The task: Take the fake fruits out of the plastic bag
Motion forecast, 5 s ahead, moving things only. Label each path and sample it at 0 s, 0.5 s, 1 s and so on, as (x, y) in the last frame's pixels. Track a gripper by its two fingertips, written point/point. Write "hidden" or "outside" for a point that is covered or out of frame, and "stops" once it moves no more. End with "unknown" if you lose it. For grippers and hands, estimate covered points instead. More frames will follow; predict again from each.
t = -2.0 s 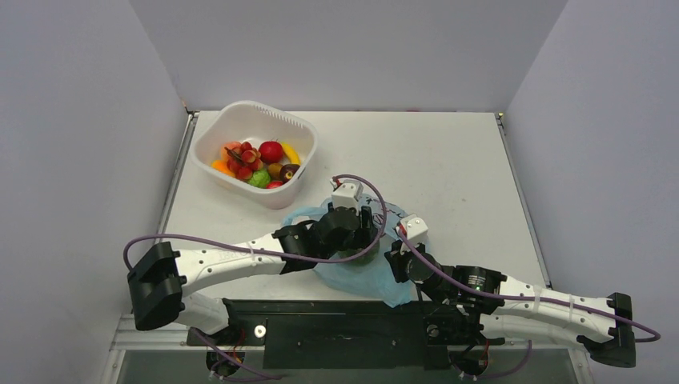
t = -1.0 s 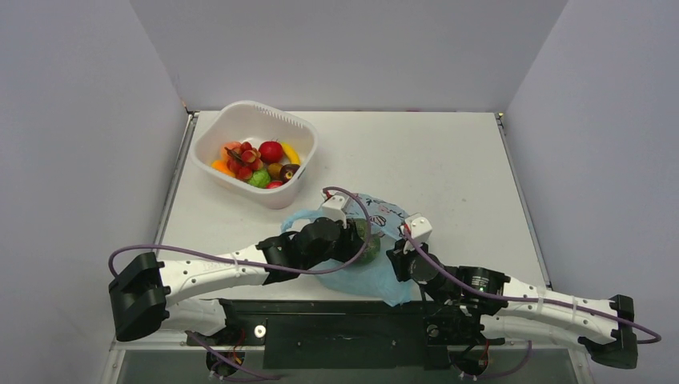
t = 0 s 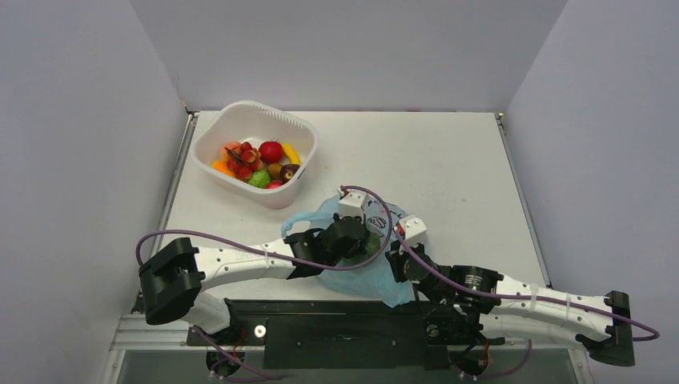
light blue plastic bag: (359, 250) (359, 250) (362, 253) (362, 250) (354, 237) (355, 237) (356, 237) (356, 237) (355, 236) (353, 233) (340, 228)
green netted melon: (361, 245) (358, 256) (359, 263) (364, 233) (358, 154) (318, 153) (278, 154) (277, 150) stops
robot's left gripper: (366, 231)/(368, 232) (361, 245)/(363, 246) (364, 252)/(366, 253) (365, 217)/(367, 219) (346, 130)/(347, 131) (283, 106)/(285, 106) (271, 136)/(273, 136) (271, 148)/(283, 144) (263, 142)/(285, 137) (267, 134)/(289, 131) (272, 215)/(285, 219)
robot's right gripper: (386, 253)/(388, 252) (390, 249)/(392, 248) (397, 246)/(400, 245) (396, 247)/(398, 246) (396, 248)/(398, 247) (394, 249)/(396, 248) (389, 250)/(391, 250) (390, 249)/(392, 248) (388, 251)/(390, 250) (387, 243)/(389, 242) (343, 240)/(345, 238)

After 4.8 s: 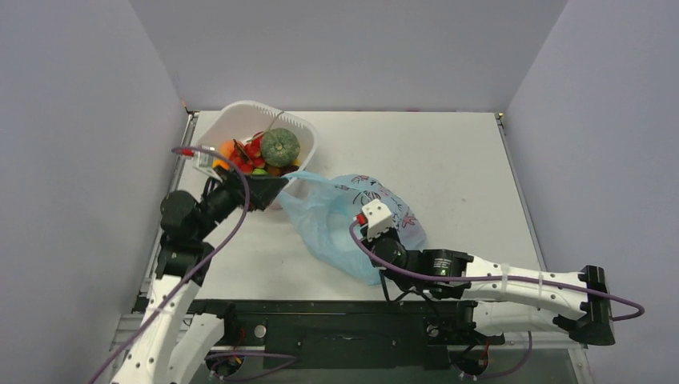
light blue plastic bag: (349, 224) (330, 233) (318, 244) (338, 250) (353, 246) (351, 244) (337, 236) (314, 241) (304, 250) (300, 251) (296, 252)
red fake fruit: hidden hidden (348, 237) hidden hidden (370, 238) (369, 237) hidden hidden hidden hidden
robot's left gripper: (272, 174)/(287, 176) (271, 235)/(282, 244) (280, 230)/(288, 240) (324, 259)/(335, 272) (358, 259)/(379, 278) (317, 207)/(339, 231) (333, 251)/(352, 262) (298, 244)/(311, 248) (313, 259)/(338, 268) (298, 264)/(322, 271) (278, 264)/(307, 267)
robot's right gripper: (367, 235)/(369, 233) (317, 250)/(319, 248) (354, 256)/(356, 255) (387, 248)/(389, 247) (397, 245)/(399, 245) (392, 240)/(395, 239) (357, 223)/(359, 222) (302, 227)/(303, 226) (339, 260)/(340, 258) (332, 267)/(333, 265) (331, 267)/(332, 266)

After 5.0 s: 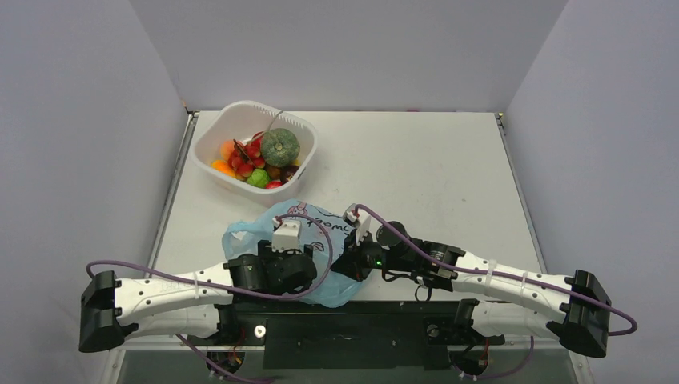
light blue plastic bag: (296, 252) (299, 252) (323, 241) (348, 227) (356, 222) (358, 223) (360, 221) (370, 212) (421, 202) (470, 199) (484, 203)
red fake fruit: hidden hidden hidden (291, 178) hidden hidden (258, 177) stops
robot's left gripper: (278, 264)/(307, 267) (288, 266)/(312, 268) (313, 235)/(335, 239) (282, 182)/(306, 186) (235, 144)/(262, 145) (238, 165)/(262, 165) (241, 167)/(271, 166) (236, 161)/(267, 160) (234, 159)/(267, 158) (235, 157)/(268, 158) (203, 129)/(243, 134)
robot's right gripper: (331, 267)/(332, 266) (331, 268)/(332, 266) (356, 253)/(358, 251) (394, 235)/(396, 235) (397, 238)/(399, 237) (394, 240)/(396, 239) (394, 240)/(397, 239) (405, 221)/(407, 221) (495, 216)/(497, 218) (505, 208)/(535, 230) (512, 194)/(548, 214)

